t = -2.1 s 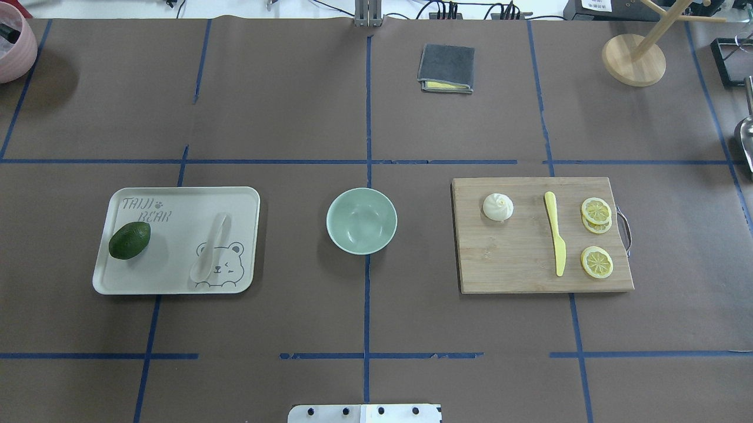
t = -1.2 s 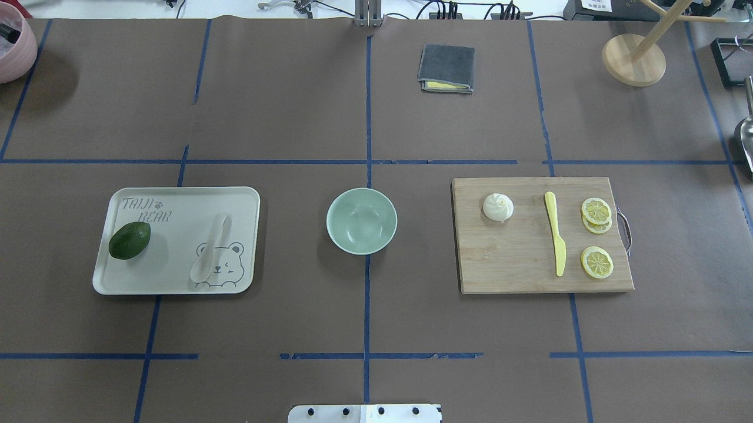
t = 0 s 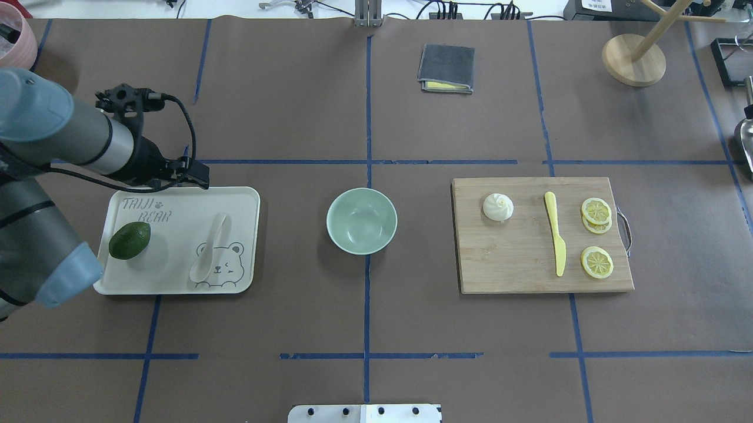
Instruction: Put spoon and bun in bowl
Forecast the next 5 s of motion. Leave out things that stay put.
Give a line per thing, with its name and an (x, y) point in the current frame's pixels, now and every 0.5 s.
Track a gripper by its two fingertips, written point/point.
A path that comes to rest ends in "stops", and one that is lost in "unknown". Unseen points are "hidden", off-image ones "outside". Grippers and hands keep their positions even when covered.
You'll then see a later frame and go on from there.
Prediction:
white ceramic spoon: (208, 250) (208, 250) (208, 250) (208, 250) (208, 250) (208, 250) (209, 251) (209, 251) (215, 235) (262, 207) (283, 199)
robot's left gripper: (161, 182)/(205, 183) (189, 212)/(230, 212) (195, 223)/(234, 224) (198, 227)/(234, 229) (201, 230)/(232, 232) (203, 231)/(229, 232) (206, 232)/(226, 233) (213, 232)/(220, 232) (213, 215)/(221, 216) (257, 178)/(265, 176) (276, 170)/(284, 167)
robot's right gripper: (751, 114)/outside (691, 116)/(732, 121) (647, 133)/(689, 140) (605, 155)/(649, 160) (592, 165)/(635, 168) (568, 172)/(612, 174) (545, 180)/(589, 181) (525, 188)/(569, 189) (491, 202)/(535, 202) (482, 200)/(525, 198) (480, 193)/(521, 192)

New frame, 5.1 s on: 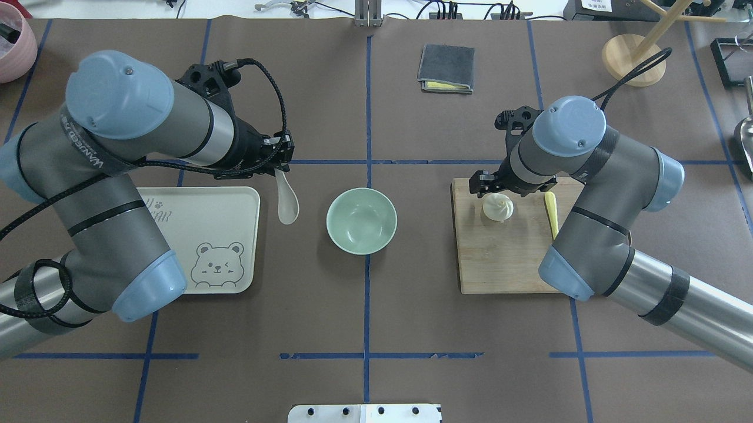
white ceramic spoon: (286, 197) (304, 193) (322, 193) (347, 197) (365, 206) (364, 210) stops
white steamed bun: (498, 207) (498, 207) (497, 207) (496, 208) (495, 206) (495, 202) (483, 194) (436, 189) (391, 194) (374, 199) (367, 214)
robot's left gripper: (279, 169)/(287, 166) (294, 165)/(302, 161) (312, 165)/(320, 161) (337, 175)/(344, 170) (351, 185)/(358, 180) (346, 187)/(358, 179) (310, 181)/(350, 163) (235, 141)/(284, 133) (145, 96)/(198, 96) (59, 70)/(116, 80) (14, 58)/(73, 73)
robot's right gripper: (481, 193)/(521, 192) (481, 197)/(516, 196) (481, 207)/(513, 205) (488, 207)/(501, 206) (490, 203)/(498, 202) (492, 198)/(498, 198) (483, 192)/(489, 192) (432, 180)/(438, 180) (381, 189)/(387, 189) (366, 193)/(377, 194) (342, 190)/(389, 193)

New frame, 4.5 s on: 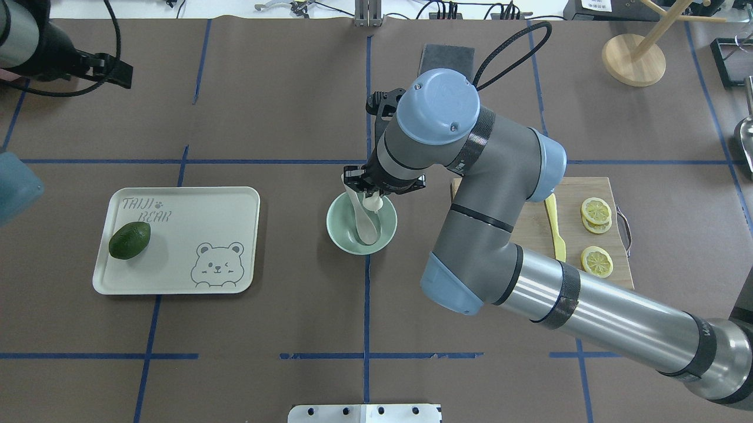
white steamed bun: (373, 200) (366, 214) (360, 229) (354, 235) stops
robot's left gripper: (56, 69)/(113, 80) (13, 58)/(73, 74) (3, 63)/(62, 79) outside outside outside outside outside outside outside outside
robot's right gripper: (365, 193)/(377, 194) (341, 190)/(389, 193) (343, 191)/(391, 194) (353, 186)/(401, 189) (456, 163)/(503, 159) (575, 124)/(625, 114) (716, 119)/outside outside outside outside outside

